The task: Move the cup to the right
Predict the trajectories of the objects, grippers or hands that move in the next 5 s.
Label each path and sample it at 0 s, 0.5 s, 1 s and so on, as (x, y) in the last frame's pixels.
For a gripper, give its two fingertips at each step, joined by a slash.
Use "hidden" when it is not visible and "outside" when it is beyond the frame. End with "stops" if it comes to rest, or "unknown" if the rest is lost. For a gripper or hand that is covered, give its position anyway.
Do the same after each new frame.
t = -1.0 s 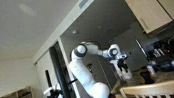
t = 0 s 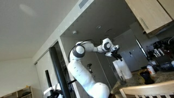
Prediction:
clear plastic cup: (121, 78) (121, 78) (121, 78) (121, 78) (121, 78) (121, 78) (121, 78) (121, 78) (123, 77) (126, 70) (128, 58)
gripper: (122, 61)/(118, 60) (118, 56)/(115, 56) (119, 62)/(115, 62) (118, 64)/(115, 64) (120, 70)/(117, 70) (121, 73)/(119, 73) (122, 75)/(119, 75) (122, 76)/(120, 76) (122, 74)/(121, 74) (124, 69)/(124, 69) (127, 58)/(127, 58)

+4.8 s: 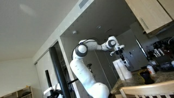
clear plastic cup: (126, 63) (131, 51) (150, 39) (168, 50) (169, 51) (168, 53) (161, 64) (163, 64) (166, 63) (167, 64) (168, 65)
gripper: (125, 63)/(125, 63) (129, 49)/(129, 49) (146, 39)/(146, 38) (170, 49)/(170, 48) (171, 48)/(172, 47) (169, 50)/(170, 49) (160, 61)/(160, 61) (161, 62)/(161, 62) (167, 59)/(167, 59) (166, 59)/(166, 58) (167, 57)/(165, 55)

